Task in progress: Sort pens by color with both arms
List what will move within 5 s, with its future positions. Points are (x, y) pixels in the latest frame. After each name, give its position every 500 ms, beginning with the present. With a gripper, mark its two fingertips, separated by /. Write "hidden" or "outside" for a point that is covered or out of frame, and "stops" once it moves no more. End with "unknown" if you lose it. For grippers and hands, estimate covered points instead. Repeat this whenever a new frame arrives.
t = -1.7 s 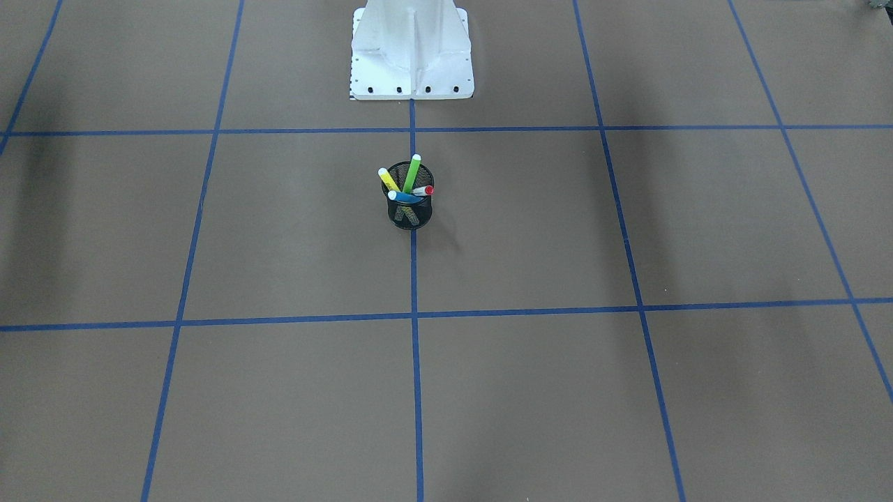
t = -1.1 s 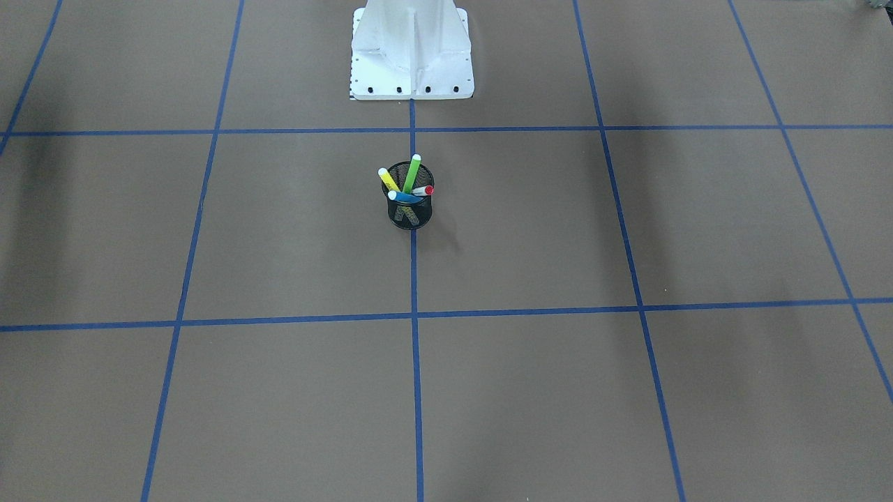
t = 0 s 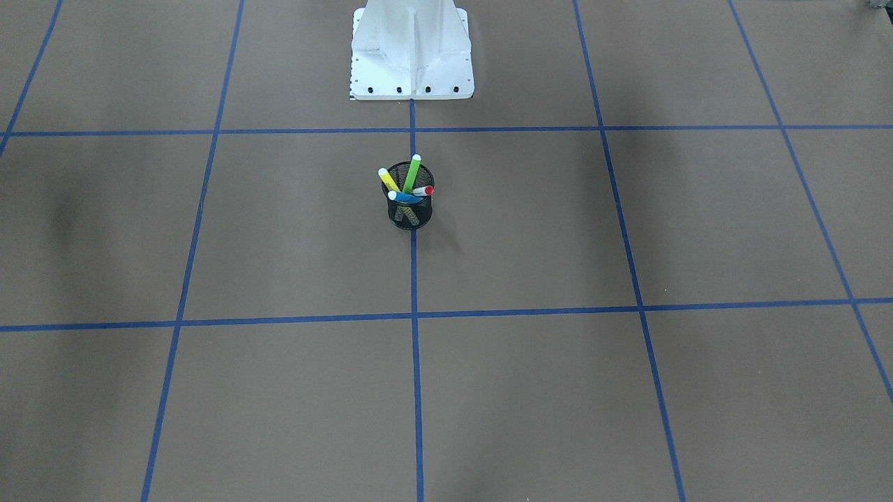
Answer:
robot's right gripper: outside (98, 237)/(30, 274) (210, 230)/(149, 270) (322, 231)/(264, 268) (421, 225)/(363, 256) (446, 216)/(395, 243) (420, 212)/(384, 241) (407, 206)/(379, 232) (401, 205)/(382, 222) (401, 198)/(382, 215) (404, 188)/(384, 205)

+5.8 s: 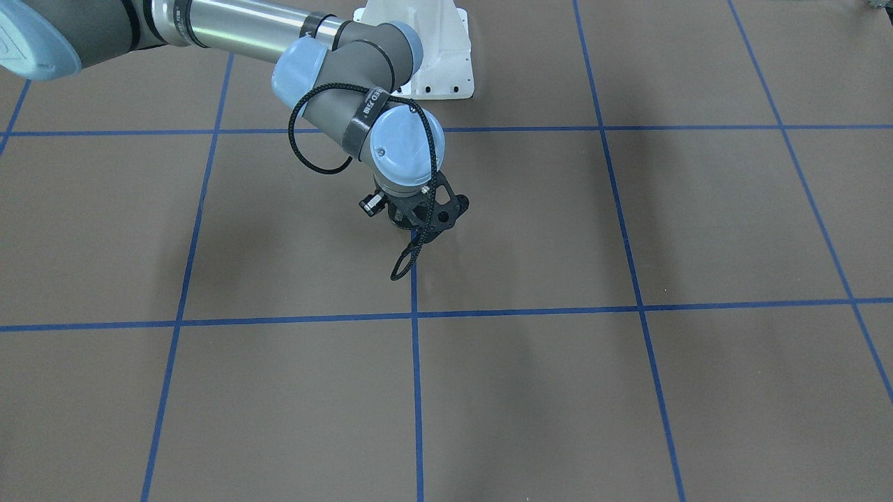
blue marker pen: hidden hidden (410, 185) (401, 191) (382, 200) (364, 210) (334, 267) (290, 350) (241, 399) (219, 418) (228, 402)
robot's right gripper: (406, 184)/(388, 199) (404, 185)/(395, 193) (407, 177)/(400, 184) (399, 142)/(391, 149) (379, 109)/(369, 115) (358, 145)/(346, 150) (334, 227)/(321, 230) (294, 329)/(281, 331) (243, 385)/(231, 383) (222, 377)/(210, 375) (235, 361)/(224, 359)

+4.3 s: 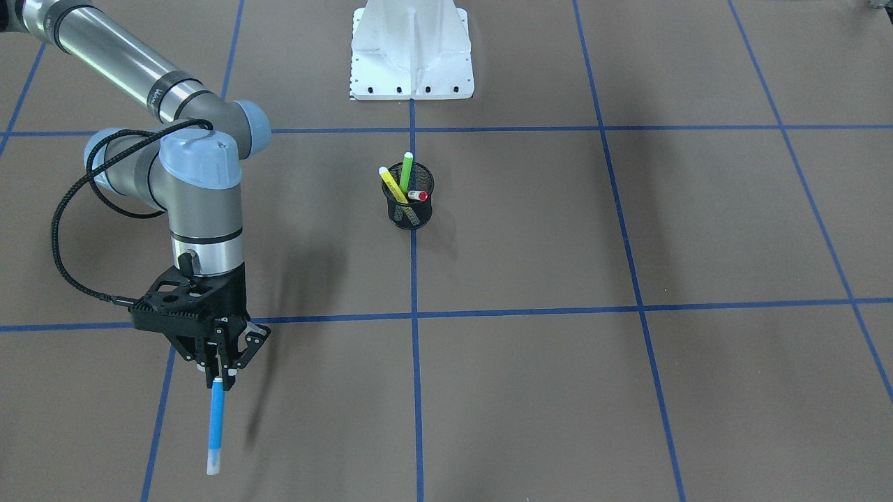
blue marker pen: (215, 425) (224, 409) (233, 394) stops
robot's left gripper: outside outside outside outside outside outside outside outside/(862, 217) (767, 259)/(710, 254) (630, 265)/(568, 263) (565, 270)/(503, 265)
robot's right gripper: (221, 387)/(209, 385) (231, 365)/(220, 363) (247, 360)/(217, 354) (279, 345)/(224, 339) (291, 305)/(234, 300) (326, 244)/(268, 240) (373, 201)/(312, 201) (345, 207)/(282, 213) (312, 226)/(246, 232) (302, 237)/(237, 245) (296, 241)/(230, 249)

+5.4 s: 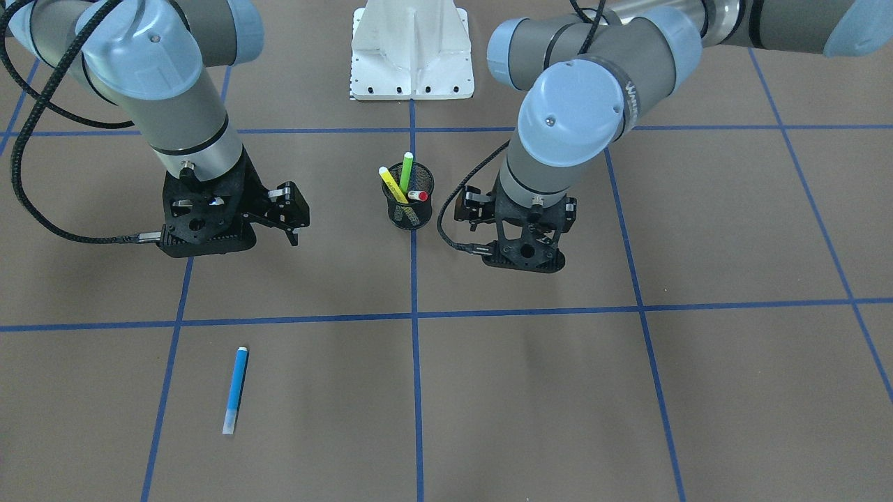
robot's left gripper: (535, 235)/(477, 227) (497, 209)/(442, 202) (469, 196)/(419, 195) (459, 196)/(416, 196) (453, 198)/(413, 198) (448, 198)/(413, 197) (439, 198)/(406, 197) (437, 203)/(406, 202) (435, 206)/(409, 205) stops

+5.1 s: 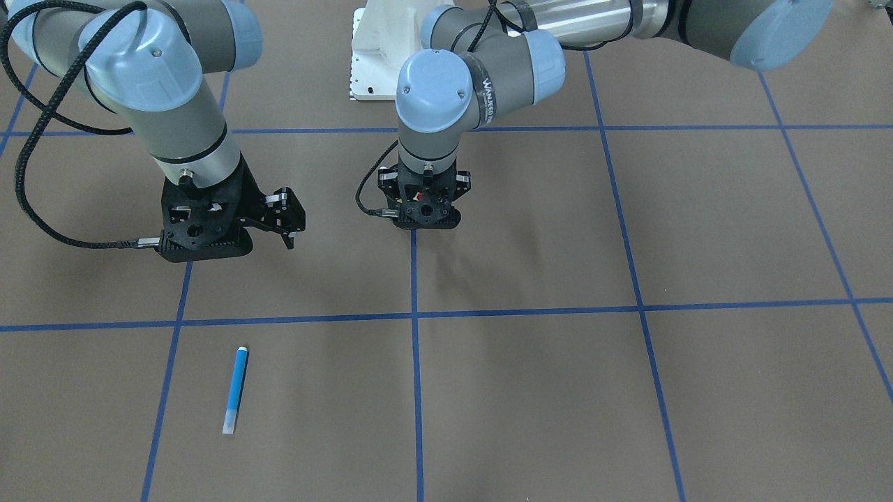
red and white marker pen: (412, 202) (410, 198) (409, 193) (409, 187) (410, 180) (409, 177) (384, 241) (358, 305) (333, 357) (310, 381) (301, 389)
robot's left gripper: (433, 205)/(413, 205) (432, 204)/(413, 203) (421, 193)/(411, 192) (413, 171)/(402, 170) (419, 156)/(407, 154) (426, 170)/(413, 168) (414, 204)/(400, 202) (396, 284)/(382, 283) (346, 350)/(332, 349) (322, 372)/(309, 372) (313, 368)/(300, 369)
robot's right gripper: (289, 245)/(225, 252) (289, 245)/(225, 252) (289, 246)/(224, 252) (290, 245)/(225, 252) (289, 246)/(224, 252) (274, 252)/(209, 259) (239, 273)/(171, 280) (189, 288)/(117, 297) (154, 291)/(78, 302) stops

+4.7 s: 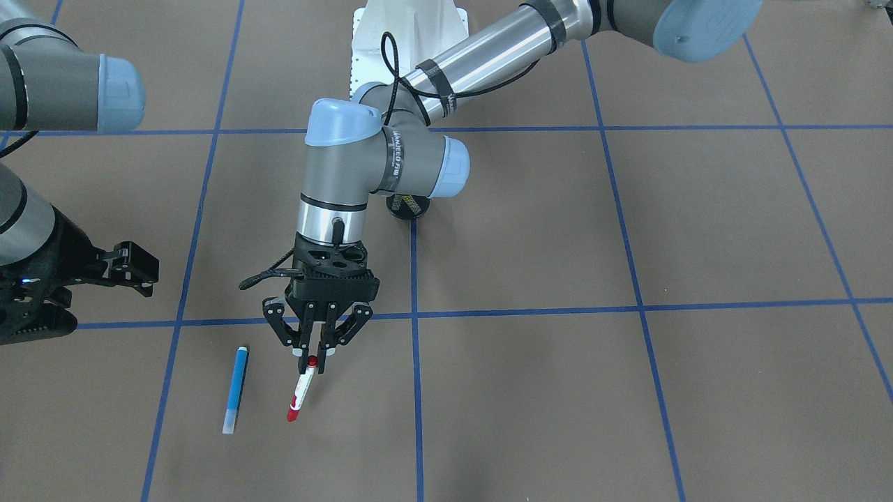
red and white marker pen: (301, 389) (301, 389) (302, 388) (315, 379) (325, 371) stops
robot's left gripper: (315, 371)/(302, 371) (312, 368)/(300, 369) (314, 371)/(300, 372) (329, 363)/(280, 365) (313, 348)/(248, 347) (291, 329)/(220, 323) (343, 311)/(270, 304) (457, 286)/(386, 276) (596, 261)/(524, 246) (686, 249)/(619, 227) (694, 247)/(628, 225)
robot's right gripper: (148, 291)/(73, 301) (148, 292)/(73, 302) (152, 291)/(77, 301) (154, 291)/(79, 301) (157, 290)/(83, 301) (161, 290)/(86, 300) (170, 281)/(97, 291) (207, 272)/(136, 276) (290, 242)/(224, 239) (360, 213)/(301, 206) (395, 185)/(340, 182)

